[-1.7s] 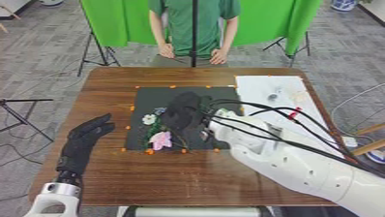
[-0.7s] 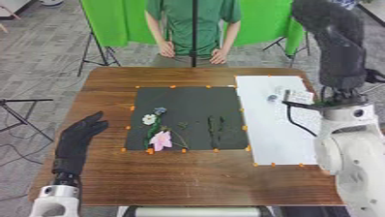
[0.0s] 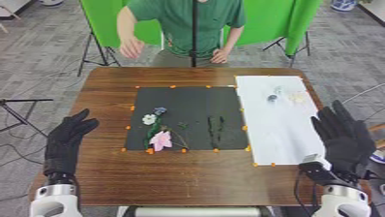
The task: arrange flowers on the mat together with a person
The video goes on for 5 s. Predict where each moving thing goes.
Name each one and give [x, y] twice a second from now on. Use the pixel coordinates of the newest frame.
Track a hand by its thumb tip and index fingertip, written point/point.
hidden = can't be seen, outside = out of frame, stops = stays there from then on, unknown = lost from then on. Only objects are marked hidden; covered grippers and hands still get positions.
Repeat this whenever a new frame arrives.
dark blue flower: [272, 98] [272, 97] hidden hidden hidden hidden [185, 131] stops
right robot hand: [312, 118]/[319, 111] [311, 119]/[317, 112] [309, 113]/[315, 108] [309, 114]/[313, 108] [309, 117]/[313, 112] [309, 114]/[313, 109] [308, 110]/[310, 102] [304, 99]/[310, 84] [304, 90]/[316, 75] [299, 96]/[307, 83] [295, 102]/[298, 92]
human hand on the left: [143, 44]/[138, 56] [236, 82]/[240, 84] [248, 95]/[255, 94] [210, 110]/[217, 111] [180, 121]/[189, 125] [177, 79]/[181, 86] [174, 47]/[174, 55] stops

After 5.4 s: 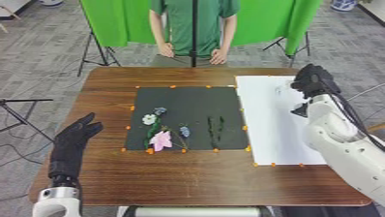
cream flower: [293, 85] [226, 88] [215, 108] [214, 108] stops
pale blue flower: [277, 90] [277, 90] [277, 90] [277, 90] [277, 90] [277, 90] [277, 90] [277, 90] [277, 90] [273, 94] [262, 101]
left robot hand: [102, 125]/[94, 114] [105, 124]/[98, 112] [107, 124]/[100, 112] [107, 124]/[100, 112] [108, 124]/[100, 111] [107, 124]/[100, 111] [108, 123]/[100, 111] [107, 122]/[99, 110] [107, 120]/[99, 108] stops
right robot hand: [292, 86]/[296, 79] [224, 87]/[226, 79] [215, 107]/[215, 99] [214, 108]/[214, 99] [212, 109]/[214, 99] [213, 110]/[214, 98] [250, 60]/[247, 43] [266, 69]/[266, 54] [276, 95]/[280, 84] [281, 110]/[288, 102] [280, 109]/[287, 102]
human hand on the left: [173, 48]/[173, 56] [173, 48]/[173, 56] [173, 48]/[173, 56] [173, 48]/[173, 56] [173, 48]/[173, 56] [173, 48]/[173, 56] [173, 48]/[173, 56] [206, 56]/[210, 61] [248, 67]/[255, 68] [270, 81]/[278, 81] [262, 99]/[267, 103]

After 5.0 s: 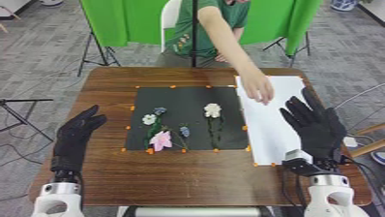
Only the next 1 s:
pale blue flower: [262, 101] [231, 125] [227, 130]
human hand on the left: [262, 99]/[267, 103] [229, 123]/[234, 127] [258, 48]/[263, 47]

